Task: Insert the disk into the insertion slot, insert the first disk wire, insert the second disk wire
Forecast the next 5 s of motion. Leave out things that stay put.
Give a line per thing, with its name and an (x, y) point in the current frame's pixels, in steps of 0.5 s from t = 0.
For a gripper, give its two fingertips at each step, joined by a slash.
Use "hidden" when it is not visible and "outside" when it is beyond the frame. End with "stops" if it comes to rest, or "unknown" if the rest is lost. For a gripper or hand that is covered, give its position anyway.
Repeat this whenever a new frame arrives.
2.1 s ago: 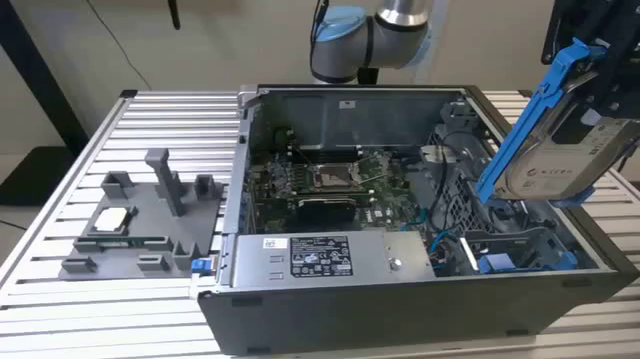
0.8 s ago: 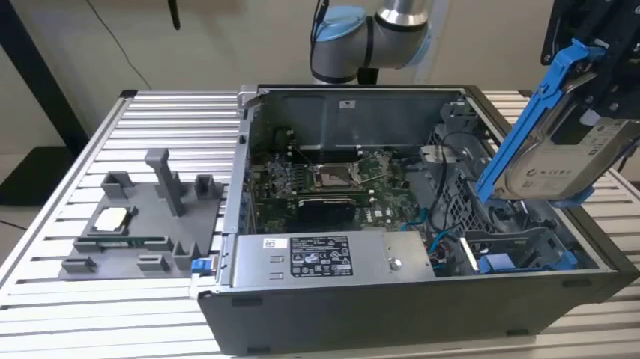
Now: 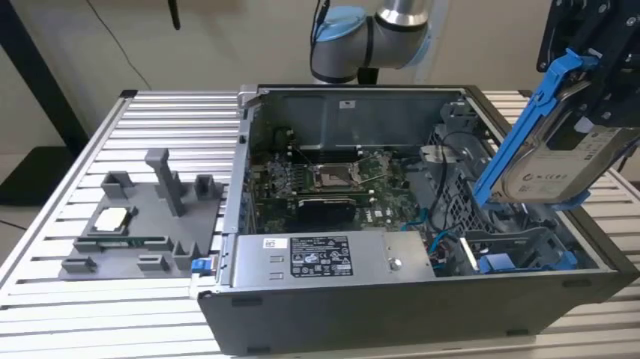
hard disk in blue caddy: (573, 137) (572, 139) (572, 140) (571, 142) (570, 144) (569, 147) (568, 149) (567, 152) stops
gripper: (541, 131)/(556, 147) (540, 131)/(555, 147) (541, 131)/(556, 147) (541, 134)/(556, 150) (541, 138)/(555, 154) (540, 142)/(554, 158) (539, 144)/(553, 160) (539, 145)/(553, 161) stops

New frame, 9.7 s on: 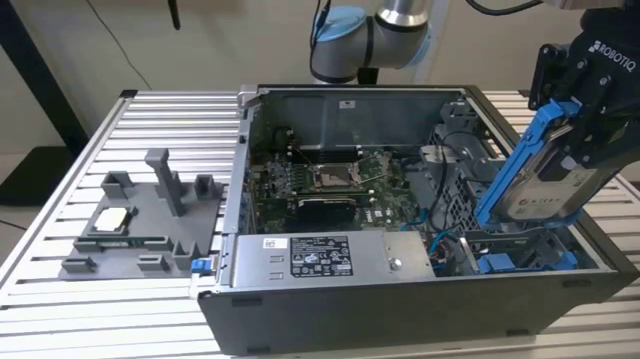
hard disk in blue caddy: (562, 167) (561, 168) (561, 169) (560, 169) (559, 170) (559, 172) (558, 173) (557, 178) (556, 185) (552, 190) (550, 193)
gripper: (535, 161)/(548, 177) (534, 162)/(547, 178) (534, 163)/(547, 179) (533, 164)/(546, 180) (532, 165)/(545, 181) (532, 166)/(545, 182) (532, 167)/(545, 183) (534, 170)/(547, 187) (532, 179)/(544, 195) (527, 184)/(539, 201) (524, 187)/(536, 203)

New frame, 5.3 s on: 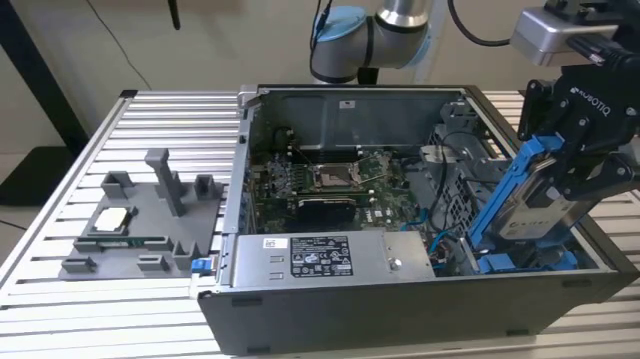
hard disk in blue caddy: (549, 193) (551, 192) (552, 192) (552, 195) (550, 198) (546, 202) (544, 206) (543, 207) (541, 210) (538, 215) (527, 230)
gripper: (524, 188)/(536, 204) (525, 184)/(537, 201) (527, 186)/(539, 202) (526, 189)/(539, 205) (524, 191)/(536, 208) (521, 197)/(532, 213) (518, 201)/(529, 217) (517, 201)/(528, 217) (516, 203)/(527, 220) (512, 209)/(523, 225) (509, 212)/(519, 228)

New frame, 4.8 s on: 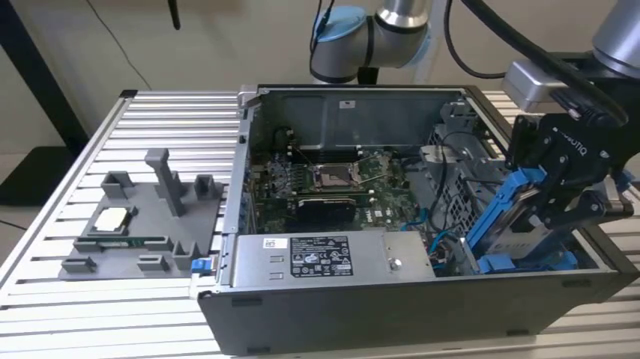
hard disk in blue caddy: (535, 218) (514, 248) (506, 260) stops
gripper: (510, 211)/(520, 228) (508, 211)/(521, 230) (509, 206)/(524, 228) (512, 196)/(527, 219) (509, 188)/(523, 210) (506, 182)/(520, 203) (507, 181)/(521, 202) (509, 181)/(523, 202) (509, 181)/(524, 201) (507, 181)/(519, 199) (506, 182)/(515, 196)

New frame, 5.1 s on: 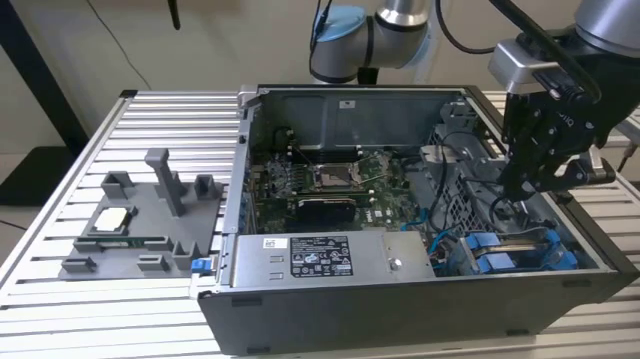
gripper: (506, 182)/(515, 196) (508, 185)/(513, 193) (508, 186)/(512, 192) (508, 186)/(512, 192) (507, 188)/(511, 194) (506, 190)/(510, 196) (506, 191)/(510, 198) (505, 193)/(509, 199) (504, 195)/(508, 201) stops

